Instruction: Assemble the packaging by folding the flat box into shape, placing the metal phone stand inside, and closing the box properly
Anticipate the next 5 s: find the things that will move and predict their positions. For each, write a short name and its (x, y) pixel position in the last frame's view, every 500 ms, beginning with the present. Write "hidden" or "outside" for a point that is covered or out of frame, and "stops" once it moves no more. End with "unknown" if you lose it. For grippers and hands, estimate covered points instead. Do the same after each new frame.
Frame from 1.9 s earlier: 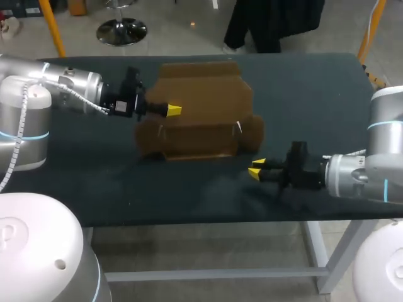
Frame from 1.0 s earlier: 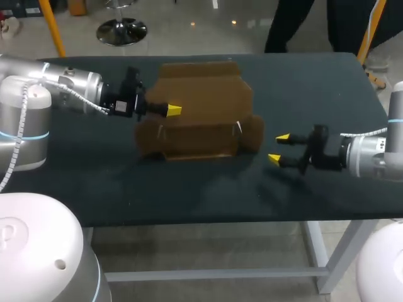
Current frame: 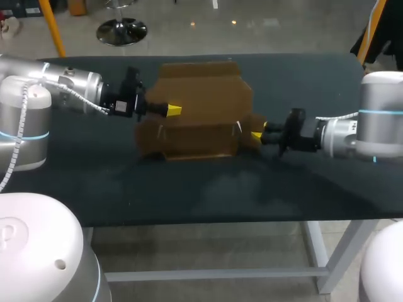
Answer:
robot's right gripper: (258, 131) (255, 135) (253, 140) (247, 146) (239, 153) (238, 159) (245, 167) (256, 164) (267, 154) (262, 143) (254, 139)

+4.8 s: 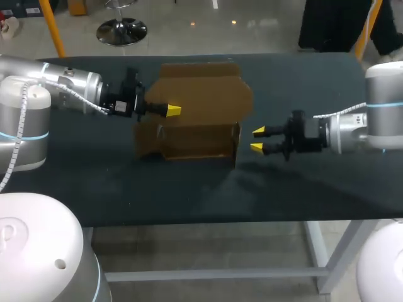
brown cardboard box: (196, 113) (196, 113) (196, 113) (196, 113) (196, 113) (196, 113) (196, 113) (195, 113) (194, 113) (192, 112) (188, 110)
robot's right gripper: (257, 139) (250, 139) (243, 139) (239, 139) (236, 138) (235, 136) (234, 135) (232, 132) (229, 131) (228, 130) (225, 127)

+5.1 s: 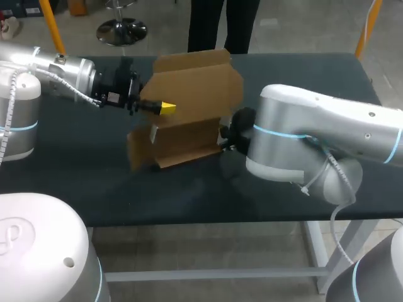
brown cardboard box: (188, 109) (191, 127) (199, 135) (209, 136) (220, 133) (231, 127) (236, 120) (231, 114) (222, 112) (213, 113) (208, 116)
robot's left gripper: (170, 101) (150, 99) (133, 106) (128, 115) (125, 117) (125, 118) (120, 124) (124, 133) stops
robot's right gripper: (225, 127) (232, 126) (235, 127) (241, 133) (242, 137) (244, 135) (254, 135) (253, 140) (251, 139) (244, 145) (247, 147)

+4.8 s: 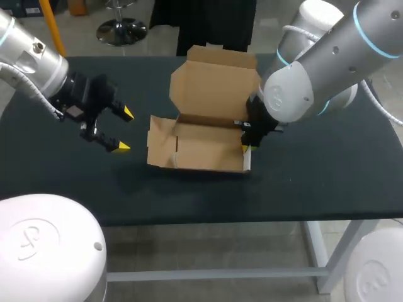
brown cardboard box: (208, 113) (207, 119) (207, 125) (205, 130) (206, 133) (207, 137) (207, 138) (206, 137) (207, 135) stops
robot's right gripper: (249, 149) (247, 148) (249, 151) (250, 159) (251, 159) (254, 164) stops

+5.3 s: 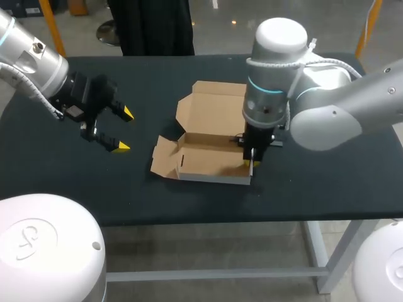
robot's left gripper: (125, 131) (125, 131) (125, 131) (125, 131) (125, 131) (125, 131) (125, 131) (125, 131) (125, 131) (124, 131) (120, 144)

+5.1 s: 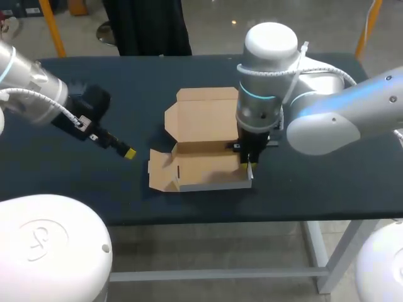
robot's left gripper: (120, 146) (118, 146) (123, 151) (134, 160) (143, 164) (150, 166) (155, 162) (167, 155) (173, 155) (152, 156) (131, 164)

